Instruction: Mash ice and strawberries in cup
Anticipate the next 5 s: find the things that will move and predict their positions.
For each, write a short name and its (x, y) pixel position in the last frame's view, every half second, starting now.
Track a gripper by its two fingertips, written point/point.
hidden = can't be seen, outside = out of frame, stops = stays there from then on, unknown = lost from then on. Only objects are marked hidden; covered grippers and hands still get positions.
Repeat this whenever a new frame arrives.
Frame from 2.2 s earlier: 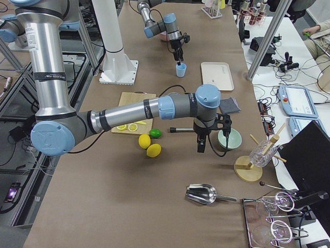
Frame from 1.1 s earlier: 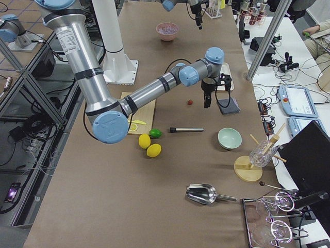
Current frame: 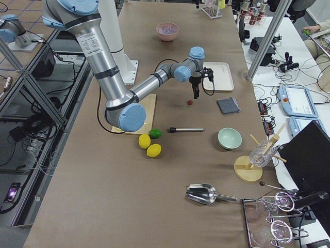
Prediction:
red strawberry: (190, 102) (190, 102) (190, 102) (190, 102) (191, 102) (193, 103) (191, 93) (189, 79) (186, 66) hidden hidden
robot's right gripper: (194, 89)/(196, 99) (191, 97)/(193, 107) (188, 97)/(190, 107) (190, 97)/(192, 107) (191, 99)/(193, 107) (193, 101)/(193, 105) (200, 88)/(201, 92) (198, 66)/(199, 69) (188, 61)/(189, 65) (184, 63)/(185, 66) (183, 61)/(185, 67)

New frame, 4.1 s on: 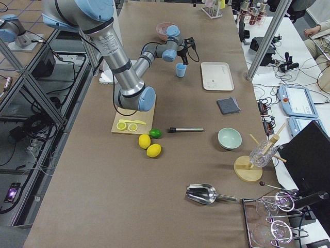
robot's right gripper: (186, 61)/(188, 65) (184, 63)/(185, 66) (183, 60)/(185, 67) (190, 59)/(193, 69) (203, 73)/(205, 83) (206, 100)/(207, 112) (204, 123)/(205, 134) (202, 125)/(203, 137) (199, 124)/(201, 136) (197, 125)/(199, 136) (196, 127)/(197, 135)

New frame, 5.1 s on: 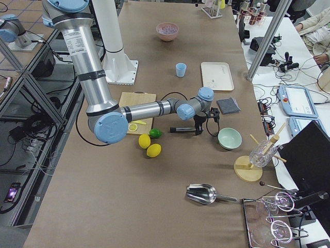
steel muddler with black tip: (187, 130) (192, 120) (197, 111) (202, 102) (201, 76) (195, 57) (188, 49) (186, 49) (184, 48) (186, 50) (188, 51)
robot's right gripper: (196, 127)/(197, 135) (196, 128)/(196, 134) (199, 122)/(199, 125) (213, 99)/(214, 103) (215, 67)/(217, 71) (202, 48)/(205, 51) (190, 39)/(193, 42) (188, 40)/(190, 43) (187, 40)/(190, 43) (189, 42)/(192, 44) (191, 43)/(193, 45)

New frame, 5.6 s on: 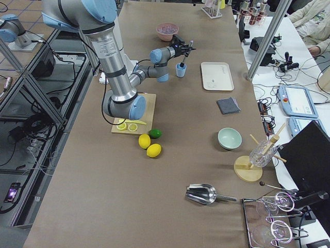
steel muddler with black tip: (187, 54) (186, 58) (186, 58) (187, 55) (189, 50) (190, 49) (188, 54) (187, 58) (187, 57) (190, 50) (197, 47)
robot's right gripper: (190, 46)/(192, 48) (189, 50)/(192, 52) (188, 50)/(191, 53) (190, 46)/(192, 48) (193, 40)/(196, 42) (193, 41)/(196, 44) (190, 47)/(193, 49) (189, 50)/(192, 52) (189, 50)/(191, 53) (192, 43)/(194, 45) (200, 32)/(202, 35)

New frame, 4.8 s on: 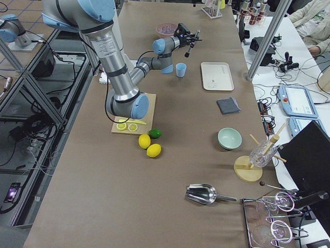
steel muddler with black tip: (193, 43) (203, 52) (204, 69) (200, 91) (195, 113) (192, 125) (190, 129) (190, 130) (190, 131) hidden hidden
robot's right gripper: (196, 36)/(199, 38) (208, 36)/(210, 39) (217, 66)/(219, 69) (213, 94)/(215, 97) (206, 115)/(206, 119) (200, 127)/(201, 130) (199, 130)/(199, 133) (201, 125)/(202, 135) (209, 133)/(213, 146) (203, 154)/(206, 171) (197, 163)/(198, 181)

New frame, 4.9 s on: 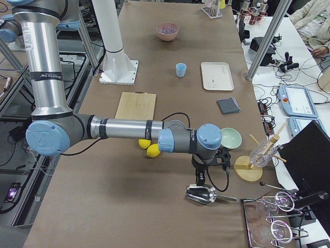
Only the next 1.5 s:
robot's right gripper: (197, 163)/(198, 182) (194, 154)/(195, 173) (192, 153)/(192, 171) (191, 153)/(191, 172)

